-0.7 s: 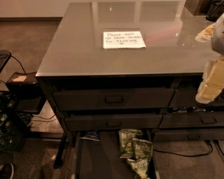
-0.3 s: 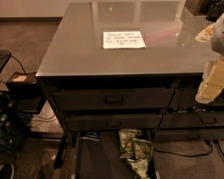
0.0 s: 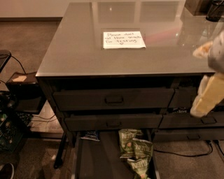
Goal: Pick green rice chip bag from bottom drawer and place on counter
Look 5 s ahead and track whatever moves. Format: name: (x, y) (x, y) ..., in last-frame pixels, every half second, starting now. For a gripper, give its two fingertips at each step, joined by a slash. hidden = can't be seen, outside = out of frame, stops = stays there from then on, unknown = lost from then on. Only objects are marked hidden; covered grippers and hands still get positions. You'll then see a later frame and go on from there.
white robot gripper: (194, 54)/(194, 114) (187, 84)/(182, 138) (182, 101)/(174, 150) (179, 109)/(170, 155) (174, 111)/(168, 155) (169, 114)/(166, 156) (165, 118)/(163, 158) (162, 122)/(162, 161) (162, 128)/(163, 166) (161, 136)/(164, 173) (160, 140)/(163, 176)

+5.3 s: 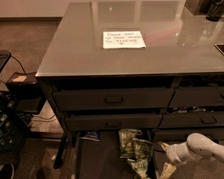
white robot gripper: (158, 142)/(161, 178) (153, 146)/(156, 178) (148, 148)/(150, 178) (143, 146)/(146, 178) (141, 146)/(143, 178) (140, 146)/(142, 178) (140, 146)/(141, 178) (140, 148)/(140, 178) (139, 150)/(139, 177) (139, 156)/(137, 174) (139, 160)/(138, 171)

